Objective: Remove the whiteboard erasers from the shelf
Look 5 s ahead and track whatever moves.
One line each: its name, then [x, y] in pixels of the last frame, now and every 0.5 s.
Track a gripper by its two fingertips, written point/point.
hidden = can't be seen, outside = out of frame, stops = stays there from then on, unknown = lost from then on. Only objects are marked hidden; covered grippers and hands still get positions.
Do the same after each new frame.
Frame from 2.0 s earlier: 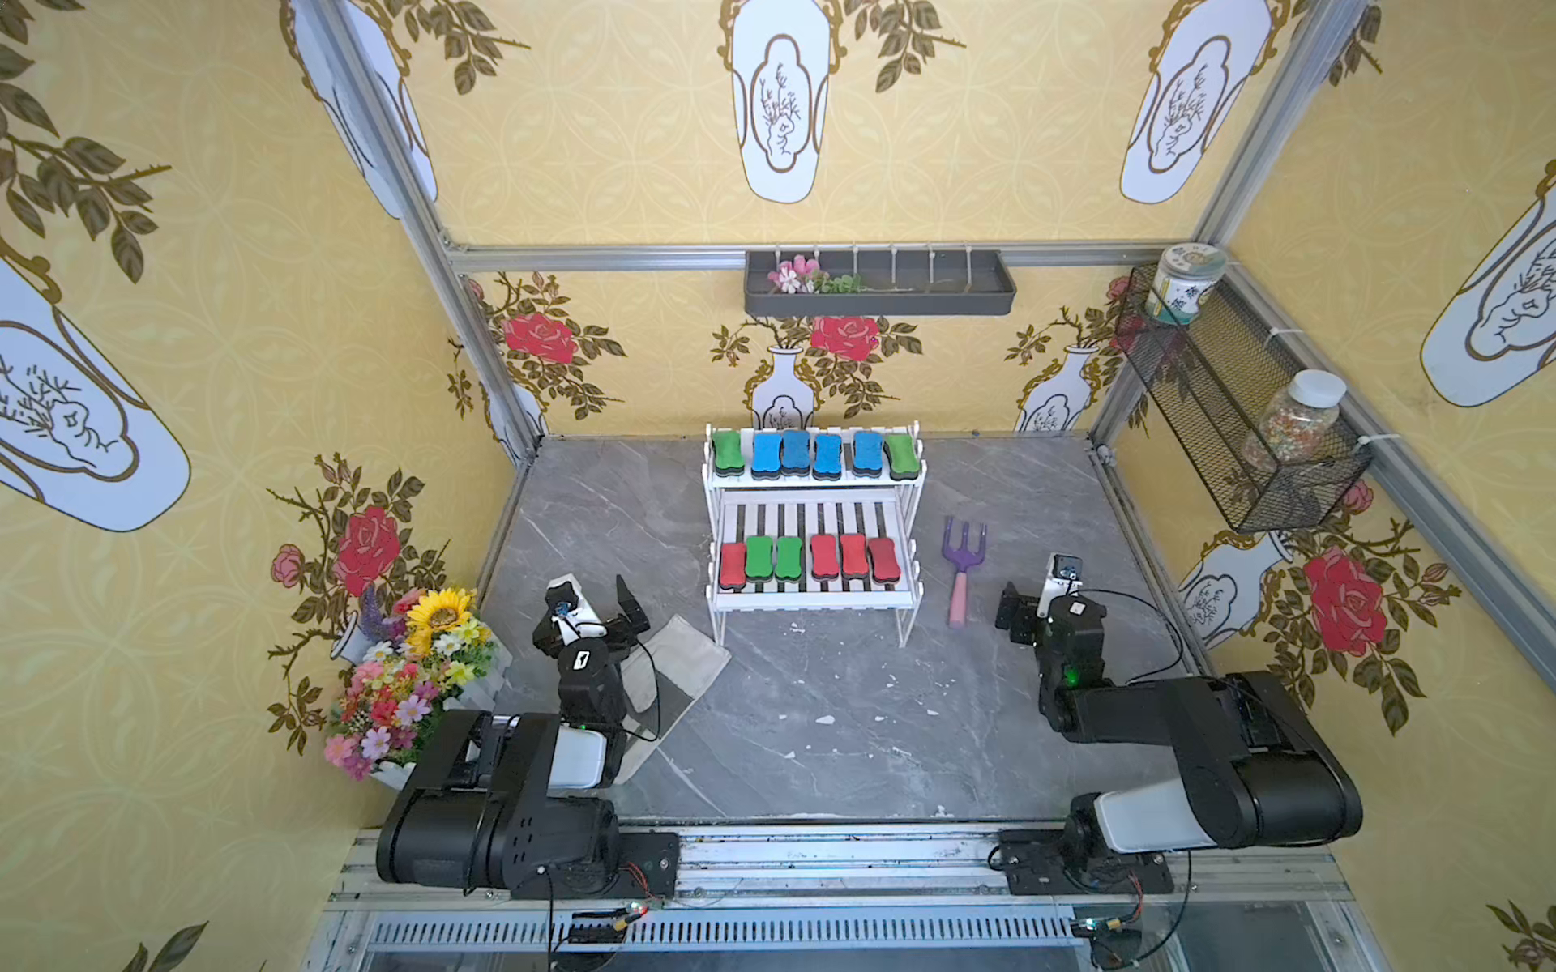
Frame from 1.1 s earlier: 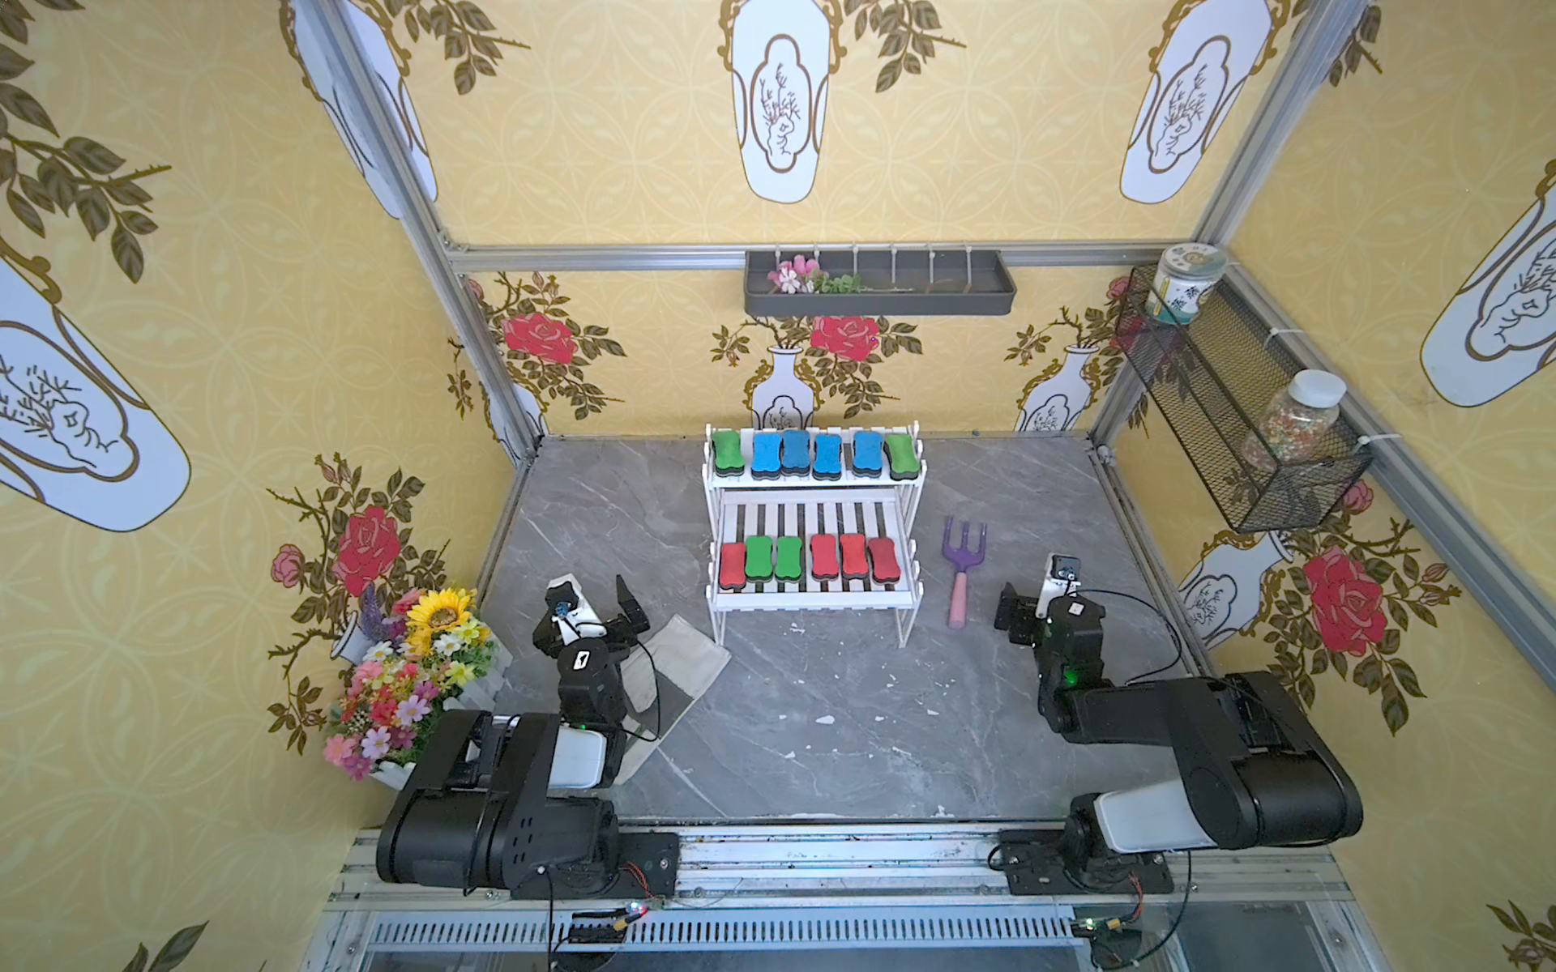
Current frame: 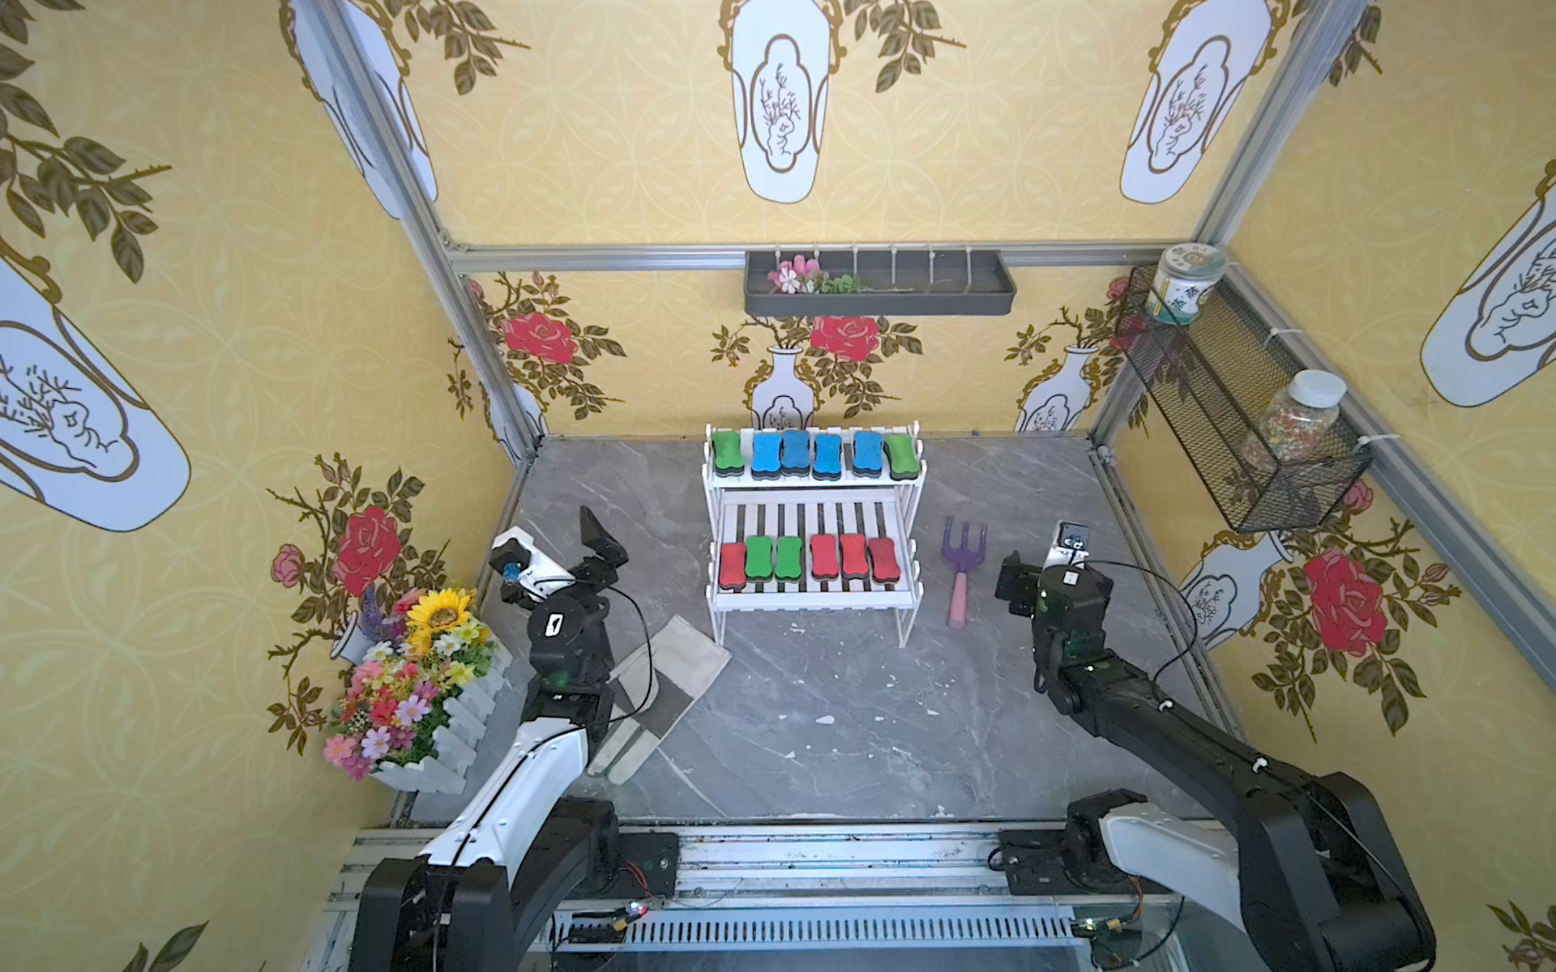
robot's left gripper: [526, 544]/[586, 509] [579, 484]/[617, 445] [644, 441]/[678, 402] [679, 455]/[723, 423] [663, 453]/[714, 424] stops
robot's right gripper: [1017, 555]/[1082, 568] [1016, 561]/[1071, 591] [1006, 518]/[1062, 546] [924, 426]/[978, 434] [885, 425]/[921, 422] [884, 438]/[923, 433] [885, 446]/[920, 442] [888, 449]/[917, 445] [889, 444]/[914, 441] [908, 437]/[933, 436] [920, 594]/[943, 592]

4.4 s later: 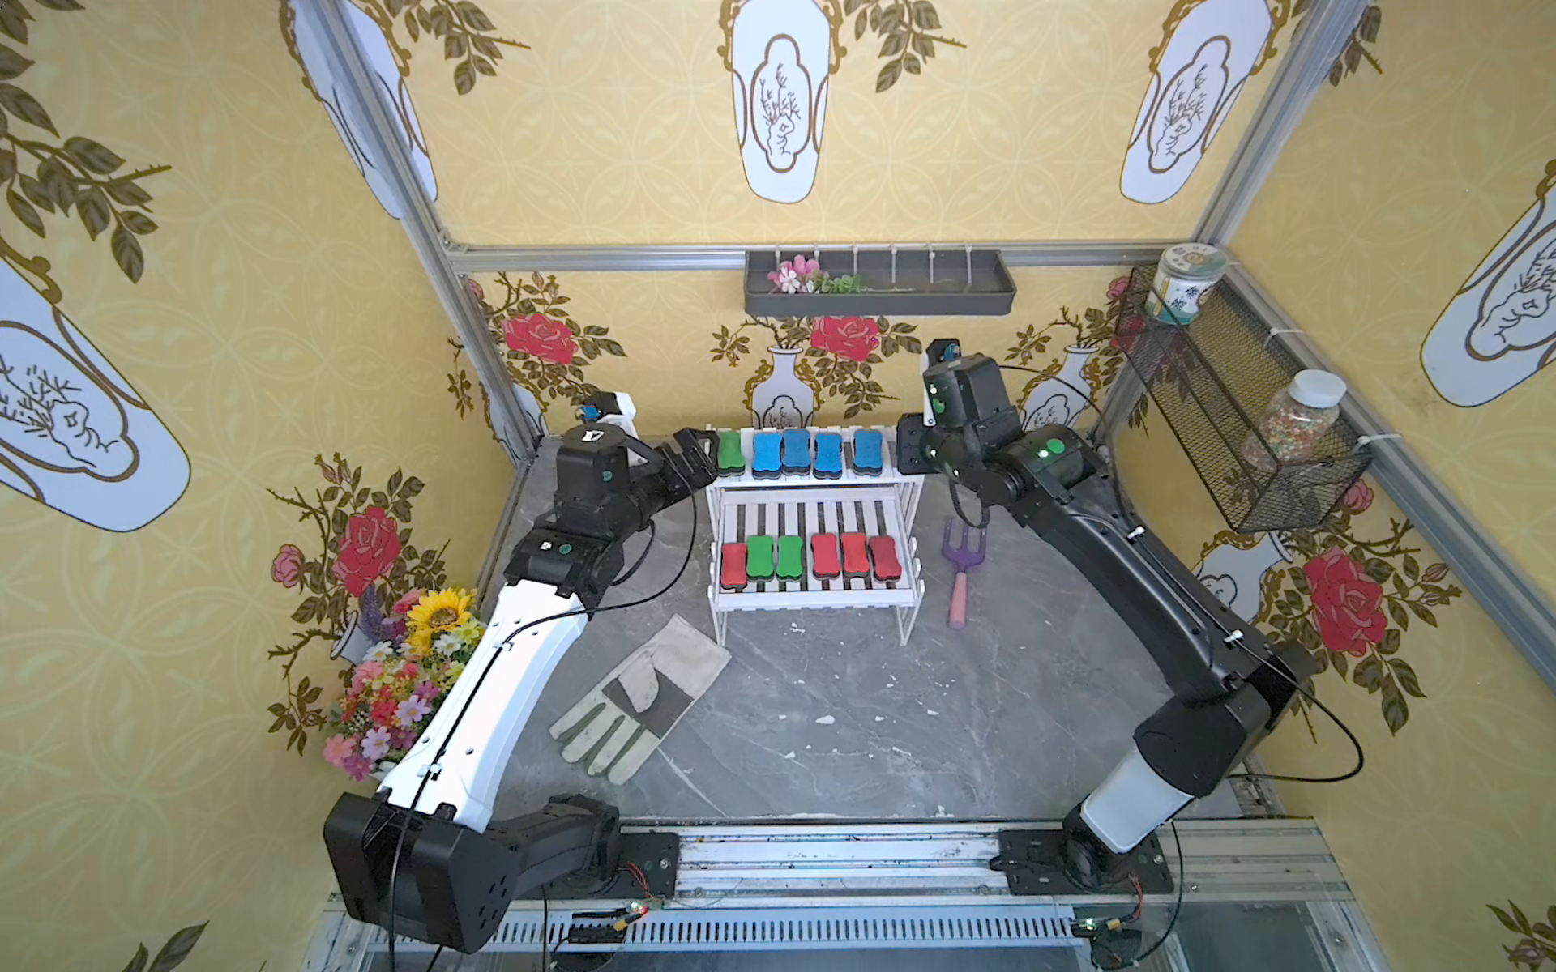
robot's left gripper: [664, 464]/[715, 437] [659, 464]/[711, 436] [661, 464]/[712, 436] [665, 463]/[716, 435] [664, 465]/[715, 437] [671, 464]/[721, 435] [686, 445]/[737, 422] [775, 409]/[822, 401] [851, 414]/[894, 416] [843, 425]/[889, 430] [845, 427]/[889, 433]
robot's right gripper: [901, 431]/[927, 430] [920, 555]/[944, 554] [911, 686]/[933, 684] [895, 665]/[916, 664] [901, 683]/[923, 681] [889, 686]/[926, 682] [880, 631]/[926, 629] [917, 594]/[959, 597] [931, 608]/[975, 611] [940, 608]/[984, 613] [945, 606]/[989, 611]

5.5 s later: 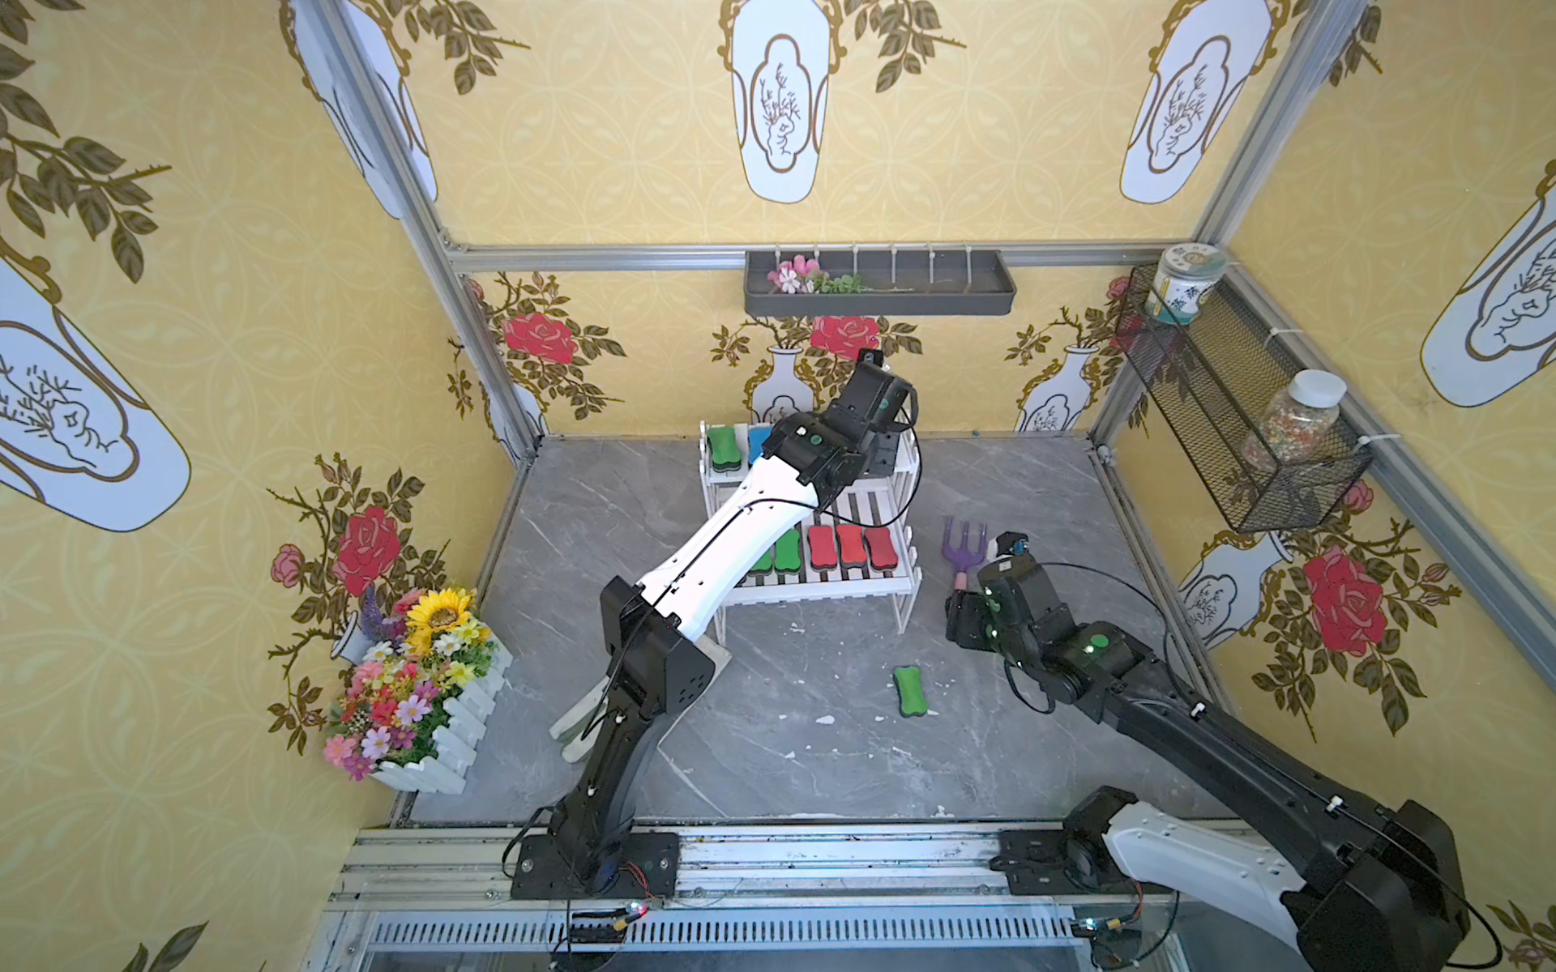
robot's left gripper: [846, 432]/[884, 439] [850, 430]/[879, 434] [827, 473]/[854, 473] [810, 619]/[836, 620] [833, 656]/[856, 659] [864, 666]/[886, 670] [839, 690]/[861, 694] [845, 695]/[878, 704] [812, 652]/[870, 659] [754, 573]/[831, 572] [710, 557]/[789, 555]
robot's right gripper: [948, 603]/[992, 609] [949, 603]/[994, 609] [952, 601]/[997, 608] [955, 576]/[1000, 585] [970, 539]/[1016, 549] [986, 538]/[1033, 550] [997, 538]/[1045, 551] [1005, 531]/[1053, 545] [971, 610]/[1017, 618] [860, 723]/[902, 708] [791, 738]/[825, 715]

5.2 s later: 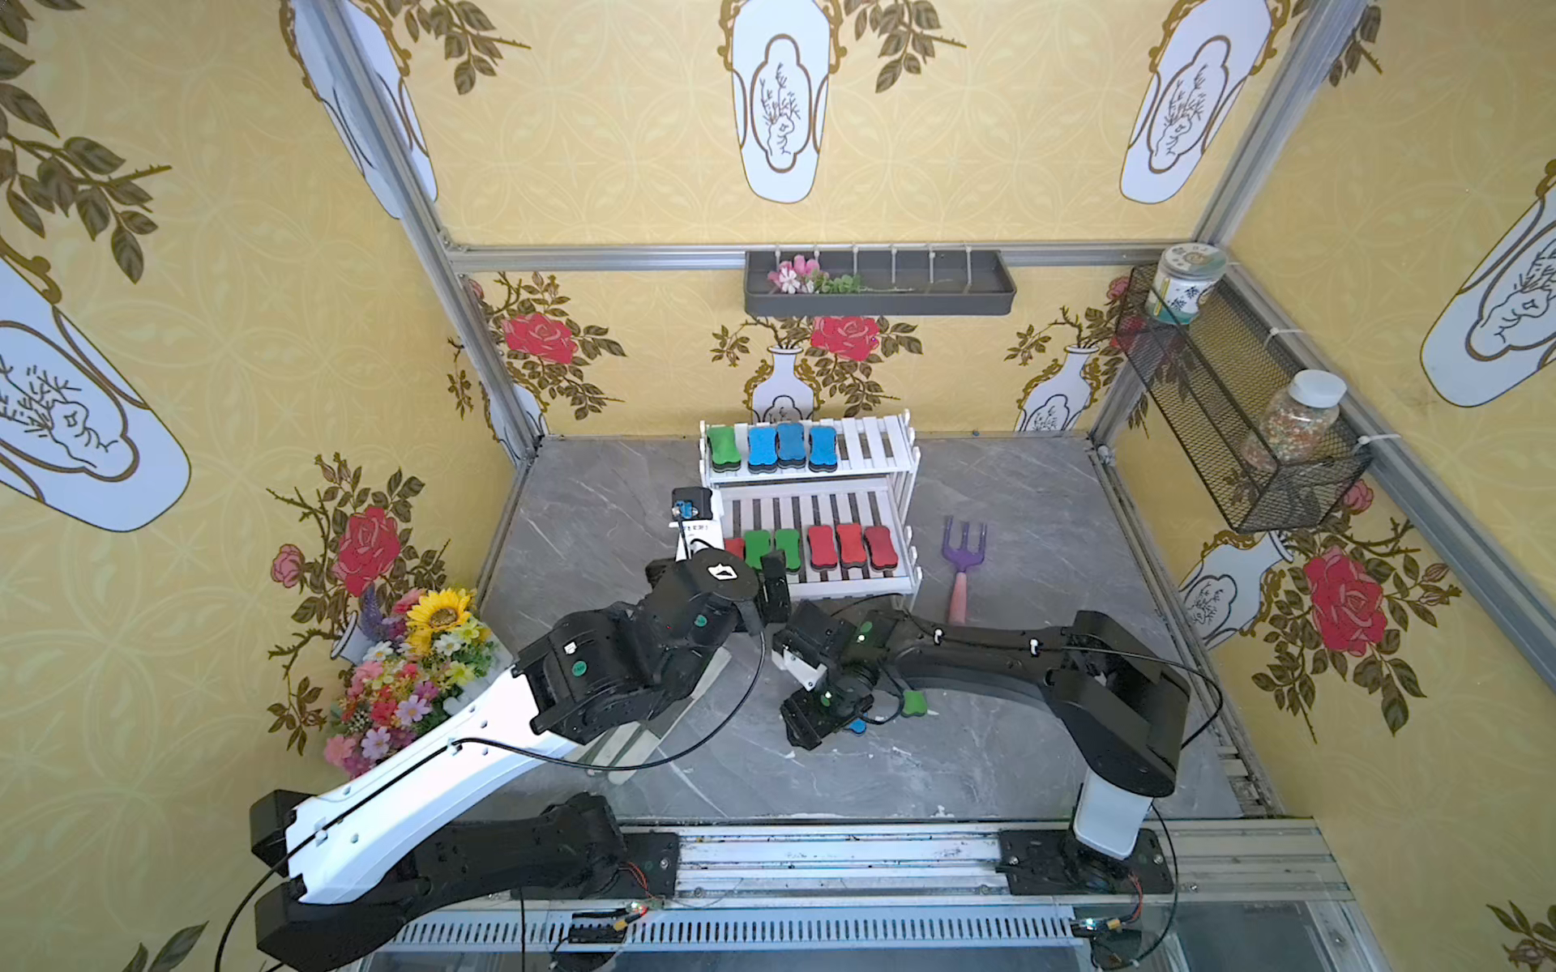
blue whiteboard eraser: [856, 707] [863, 706] [868, 705] hidden hidden hidden hidden hidden [885, 693] stops
robot's left gripper: [705, 558]/[783, 556] [710, 561]/[786, 558] [719, 561]/[793, 558] [714, 557]/[789, 554] [717, 557]/[791, 553] [727, 553]/[801, 550] [727, 555]/[800, 551] [726, 537]/[796, 531] [797, 423]/[846, 422] [807, 419]/[844, 422] [809, 436]/[845, 440]
robot's right gripper: [792, 741]/[825, 718] [813, 723]/[846, 701] [815, 717]/[842, 693] [821, 763]/[849, 737] [837, 745]/[866, 721] [829, 734]/[859, 707] [824, 726]/[853, 701] [821, 685]/[856, 660] [877, 589]/[915, 580] [891, 597]/[931, 588] [897, 597]/[936, 590]

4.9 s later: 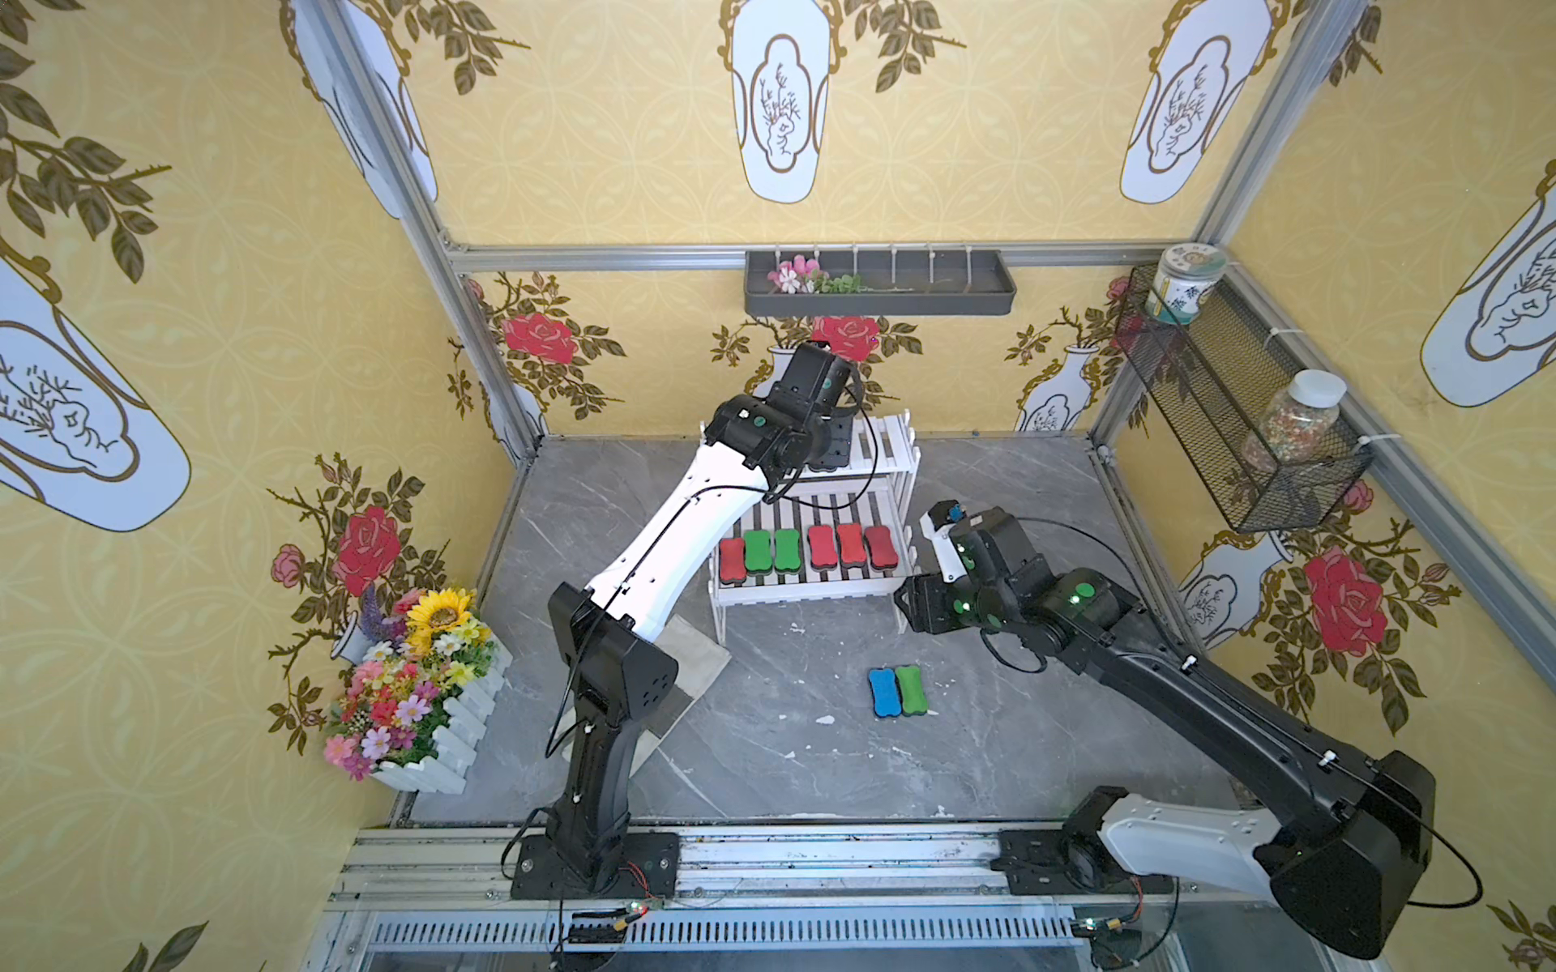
robot's left gripper: [807, 434]/[842, 437] [817, 440]/[841, 444] [821, 445]/[844, 447] [793, 637]/[815, 637] [819, 683]/[838, 683] [830, 684]/[858, 685] [822, 665]/[871, 667] [797, 603]/[866, 606] [744, 567]/[813, 562] [703, 560]/[775, 552] [663, 557]/[736, 543]
robot's right gripper: [896, 597]/[935, 590] [900, 596]/[939, 589] [910, 592]/[951, 586] [931, 581]/[972, 579] [943, 549]/[986, 550] [948, 532]/[992, 534] [953, 531]/[999, 534] [940, 538]/[985, 542] [869, 522]/[913, 517] [803, 500]/[845, 490] [788, 468]/[833, 455]

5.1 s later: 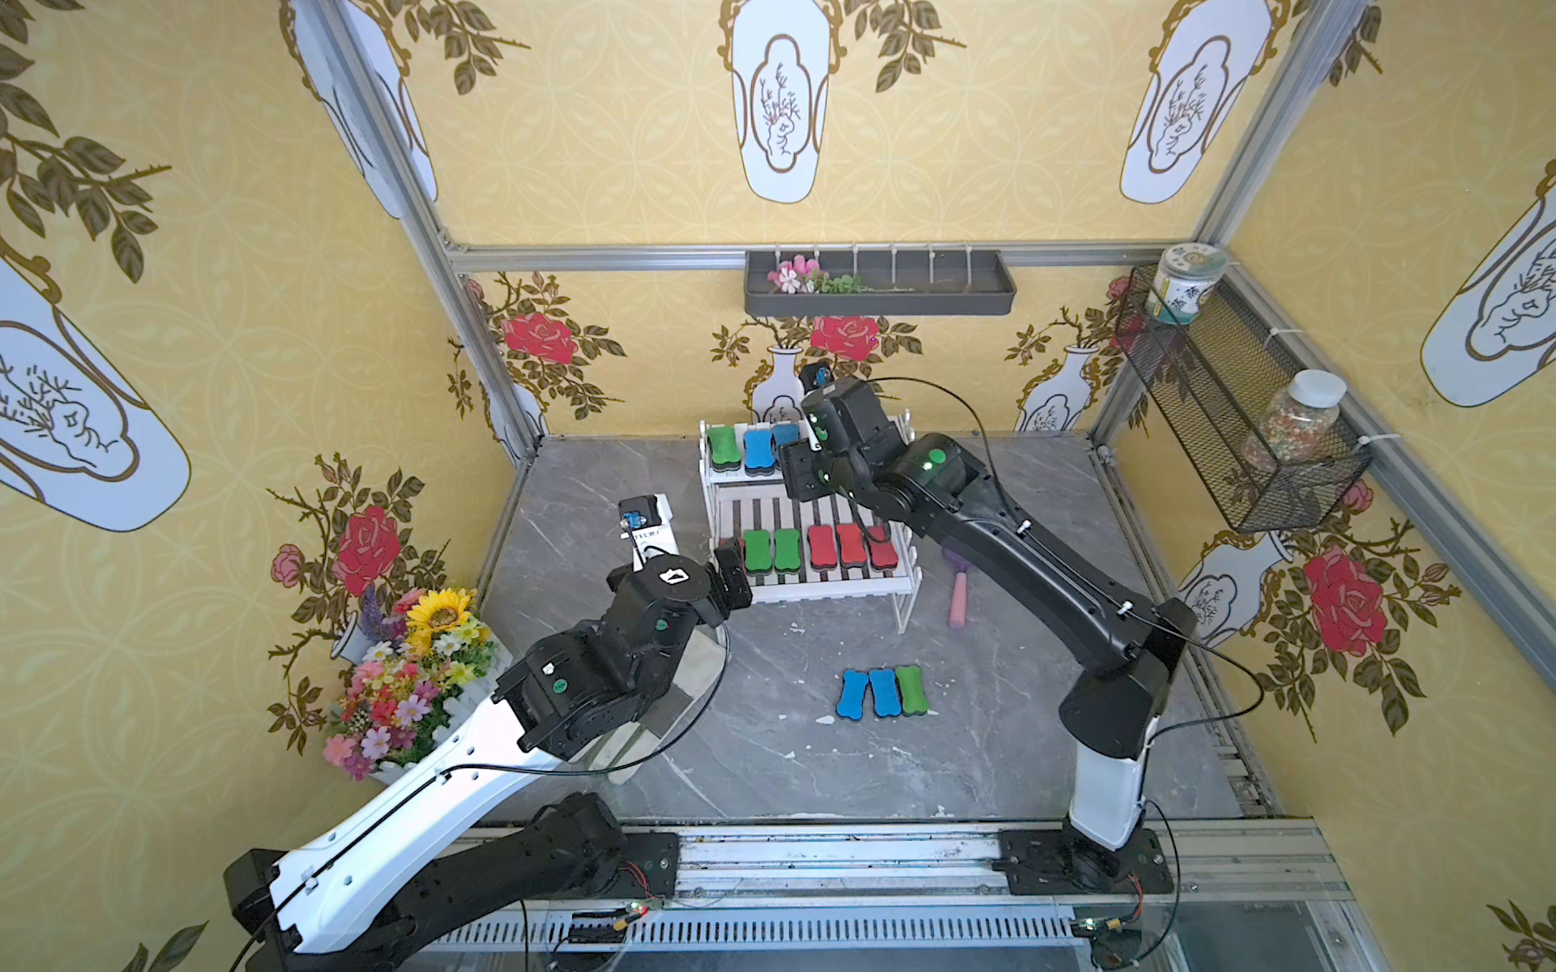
blue whiteboard eraser: [788, 445] hidden hidden hidden hidden hidden hidden hidden [810, 481] hidden hidden
robot's right gripper: [783, 459]/[827, 446] [768, 441]/[811, 431] [771, 445]/[811, 436] [783, 440]/[822, 433] [782, 441]/[824, 433] [782, 438]/[823, 430] [784, 443]/[816, 436] [792, 437]/[820, 433] [822, 544]/[844, 540] [822, 687]/[844, 681] [794, 691]/[816, 686]

